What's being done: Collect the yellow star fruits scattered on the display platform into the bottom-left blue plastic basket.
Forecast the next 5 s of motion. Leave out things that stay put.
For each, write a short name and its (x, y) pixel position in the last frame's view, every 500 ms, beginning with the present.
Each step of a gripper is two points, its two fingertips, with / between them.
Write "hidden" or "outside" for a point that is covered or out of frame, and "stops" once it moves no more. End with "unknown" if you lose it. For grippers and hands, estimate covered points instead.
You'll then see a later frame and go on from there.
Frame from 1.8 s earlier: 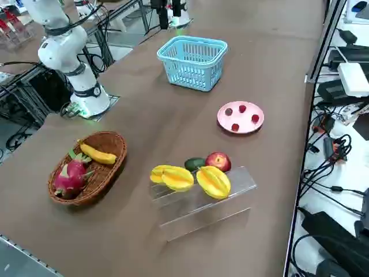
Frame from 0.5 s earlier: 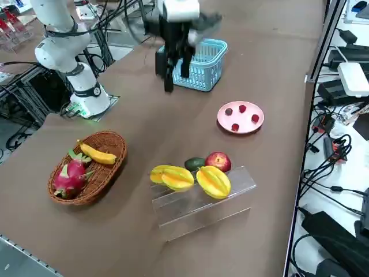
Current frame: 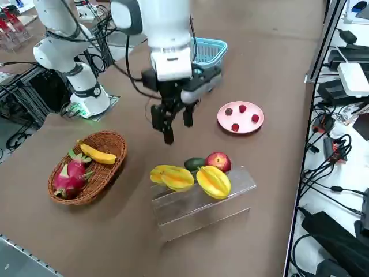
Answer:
large yellow star fruit: (213, 182) (213, 182) (213, 182) (213, 182) (213, 182) (213, 182) (213, 182) (212, 182) (210, 182) (211, 128) (212, 75)
gripper: (168, 143)/(189, 127) (168, 164)/(191, 145) (179, 174)/(203, 154) (190, 178)/(214, 158) (193, 184)/(217, 164) (192, 186)/(216, 166) (195, 186)/(215, 170) (204, 181)/(211, 175) (203, 177)/(208, 173) (204, 119)/(209, 115) (214, 55)/(218, 54)

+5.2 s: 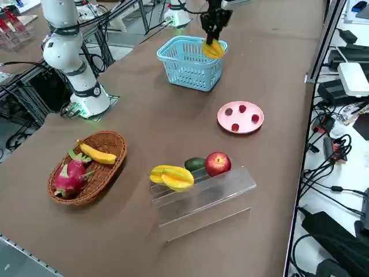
large yellow star fruit: (213, 48) (204, 57) (195, 65) (187, 71) (185, 72) (183, 72) stops
gripper: (210, 44)/(213, 43) (193, 39)/(196, 38) (183, 42)/(185, 41) (182, 46)/(192, 41) (189, 39)/(205, 32) (192, 62)/(210, 52) (172, 110)/(189, 98) (166, 147)/(179, 131) (173, 160)/(186, 140) (172, 172)/(185, 151) (174, 180)/(188, 158)

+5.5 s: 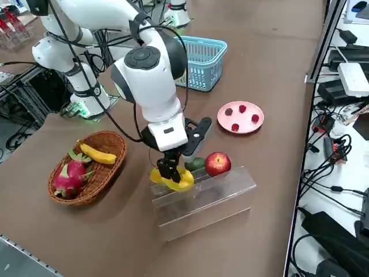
yellow star fruit: (178, 178) (179, 178) (180, 177) (181, 163) (183, 136) (190, 82) (192, 49) (186, 45) (190, 51) (203, 67) (206, 70)
gripper: (176, 181)/(190, 159) (174, 184)/(188, 162) (177, 181)/(186, 167) (182, 177)/(185, 171) (185, 142)/(188, 137) (191, 73)/(195, 70) (198, 37)/(201, 36) (190, 39)/(194, 37) (180, 44)/(188, 40) (181, 47)/(196, 41) (168, 89)/(186, 78)

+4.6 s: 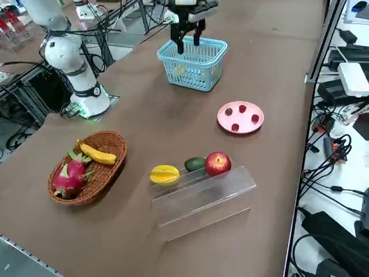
yellow star fruit: (164, 175) (164, 175) (164, 175) (164, 175) (164, 175) (164, 175) (165, 175) (166, 166) (169, 129) (172, 93) (177, 75)
gripper: (180, 53)/(196, 46) (164, 105)/(181, 92) (156, 153)/(171, 136) (156, 175)/(169, 157) (153, 180)/(166, 161) (153, 181)/(167, 162) (157, 179)/(166, 166) (161, 174)/(164, 170) (160, 166)/(163, 162) (166, 105)/(169, 101) (181, 52)/(184, 50)

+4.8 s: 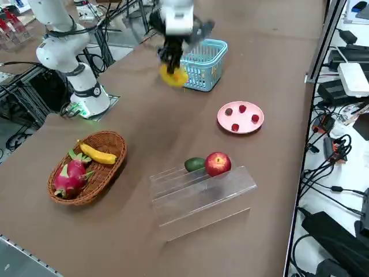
yellow star fruit: (174, 75) (180, 75) (185, 74) (191, 74) (190, 76) stops
gripper: (171, 74)/(174, 71) (189, 40)/(192, 39) (194, 45)/(197, 44) (183, 48)/(194, 45) (180, 38)/(197, 33) (164, 40)/(181, 31) (134, 45)/(150, 31) (140, 29)/(153, 16) (152, 23)/(165, 12) (157, 22)/(168, 12) (157, 21)/(168, 11)

